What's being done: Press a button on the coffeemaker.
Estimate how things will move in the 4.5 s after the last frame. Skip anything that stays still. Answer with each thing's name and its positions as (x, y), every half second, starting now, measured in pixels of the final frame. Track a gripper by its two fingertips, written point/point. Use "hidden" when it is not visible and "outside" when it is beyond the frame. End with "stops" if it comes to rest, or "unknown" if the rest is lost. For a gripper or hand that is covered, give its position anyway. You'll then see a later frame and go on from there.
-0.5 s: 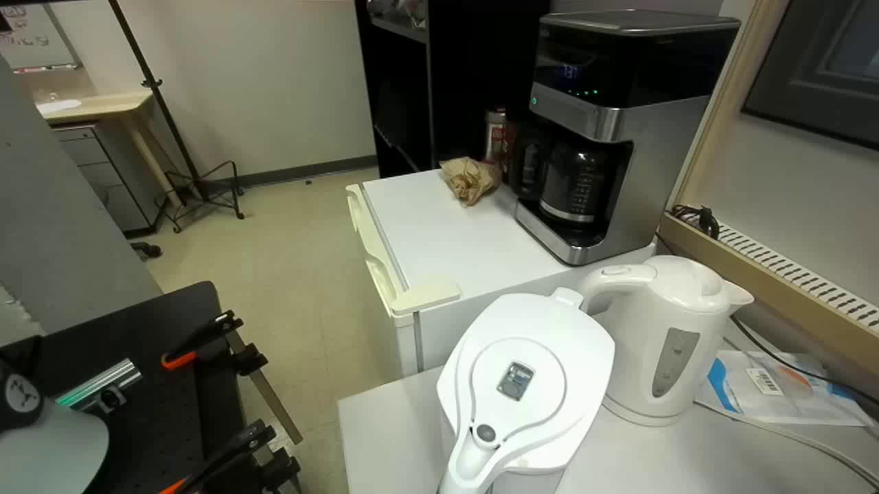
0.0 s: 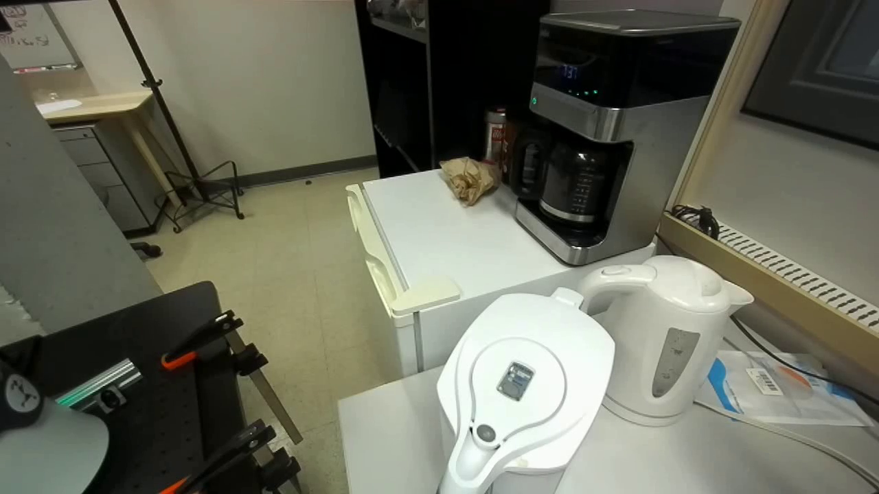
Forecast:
gripper: outside outside/(195, 3) (355, 63)/(327, 74) (464, 91)/(451, 95) (534, 91)/(532, 92) (567, 100)/(565, 101) (577, 116)/(576, 116) (584, 117)/(583, 117) (567, 115)/(566, 115) (516, 100)/(515, 101)

